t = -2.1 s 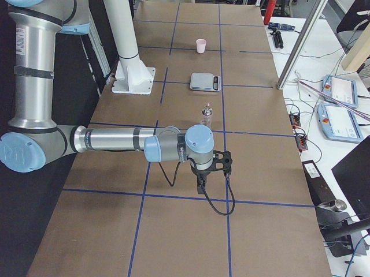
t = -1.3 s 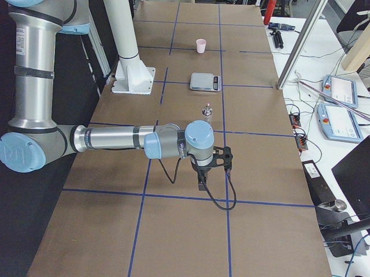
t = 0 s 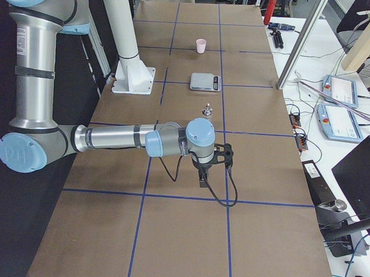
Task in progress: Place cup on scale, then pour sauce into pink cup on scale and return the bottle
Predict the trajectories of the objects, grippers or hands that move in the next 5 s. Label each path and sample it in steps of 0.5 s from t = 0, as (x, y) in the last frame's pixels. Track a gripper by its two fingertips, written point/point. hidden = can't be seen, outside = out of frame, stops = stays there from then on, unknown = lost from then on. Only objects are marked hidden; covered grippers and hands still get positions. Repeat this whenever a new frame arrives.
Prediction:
robot's left gripper: outside outside/(211, 3) (207, 10)/(206, 15) (203, 22)/(204, 27) (205, 28)/(206, 34) (204, 33)/(204, 39) (203, 34)/(204, 40) (202, 36)/(202, 42) (202, 39)/(202, 45) (202, 41)/(202, 46) (202, 43)/(202, 44)

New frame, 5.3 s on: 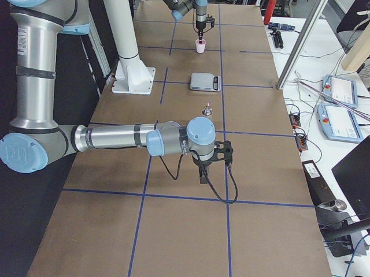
pink cup: (201, 46) (199, 41) (200, 43) (203, 49) (205, 55) (204, 66) (203, 69) (203, 72) stops
robot's left gripper: (202, 43)/(202, 44) (200, 41)/(200, 41) (201, 35)/(201, 35) (202, 38)/(202, 38) (205, 52)/(205, 53) (203, 62)/(203, 63) (203, 66)/(203, 67) (203, 69)/(203, 69) (203, 70)/(203, 70) (203, 70)/(204, 71) (201, 65)/(206, 71)
robot's right gripper: (203, 159)/(204, 179) (203, 159)/(204, 179) (205, 152)/(207, 172) (204, 151)/(206, 171) (204, 151)/(206, 170) (205, 150)/(207, 170) stops

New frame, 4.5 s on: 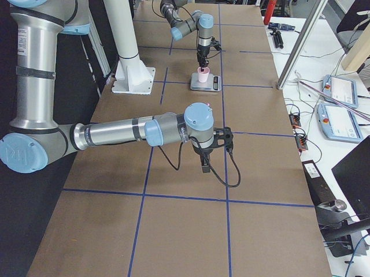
robot's left gripper: (203, 70)/(204, 71) (201, 65)/(206, 71) (199, 52)/(201, 59) (202, 38)/(203, 44) (206, 25)/(205, 31) (212, 10)/(209, 17) outside/(213, 7) outside/(219, 6) outside/(222, 1) stops
robot's right gripper: (205, 149)/(207, 168) (204, 148)/(206, 168) (202, 141)/(203, 160) (194, 117)/(192, 134) (189, 94)/(186, 110) (184, 90)/(181, 104) (179, 96)/(178, 109) (179, 106)/(180, 119) (181, 112)/(181, 123) (183, 113)/(183, 125) (184, 109)/(185, 121)

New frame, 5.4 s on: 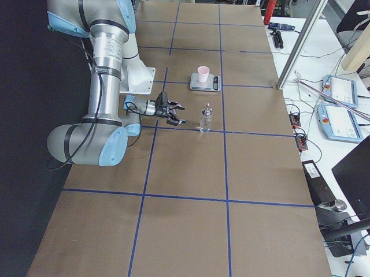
clear glass sauce bottle: (206, 119) (206, 119) (206, 119) (206, 119) (206, 119) (206, 119) (206, 119) (206, 119) (206, 119) (206, 118) (207, 111)
robot's right gripper: (185, 110)/(186, 122) (192, 113)/(193, 125) (196, 116)/(196, 128) (199, 115)/(199, 126) (201, 114)/(201, 125) (204, 115)/(204, 126) (206, 115)/(206, 126) (208, 115)/(208, 126) (209, 115)/(209, 126) (210, 116)/(210, 124) (211, 111)/(212, 119)

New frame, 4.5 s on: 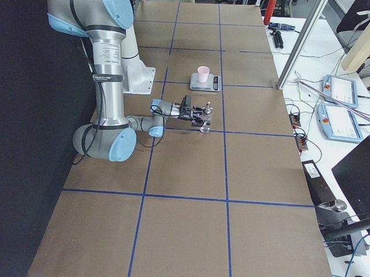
clear glass sauce bottle: (206, 118) (207, 112) (210, 105) (217, 97) (220, 89) (222, 81) (222, 75) (220, 72) (218, 74) (215, 76) (213, 79)
robot's left gripper: outside/(221, 3) outside/(220, 3) outside/(220, 3) outside/(218, 3) outside/(216, 1) outside/(213, 1) stops
robot's right gripper: (210, 116)/(210, 124) (211, 111)/(212, 119) (213, 103)/(216, 109) (220, 97)/(224, 101) (222, 85)/(228, 87) (224, 83)/(229, 83) (224, 79)/(229, 76) (221, 74)/(225, 70) (219, 77)/(222, 73) (217, 78)/(220, 73) (215, 82)/(217, 76)

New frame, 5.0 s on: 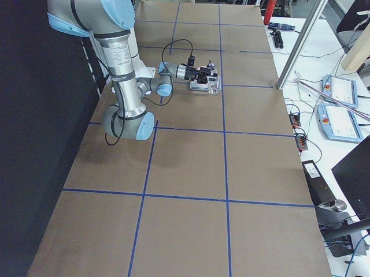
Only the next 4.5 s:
robot's right gripper: (215, 82)/(217, 76) (213, 83)/(214, 78) (211, 85)/(212, 79) (211, 84)/(211, 77) (211, 83)/(211, 75) (211, 82)/(211, 74) stops

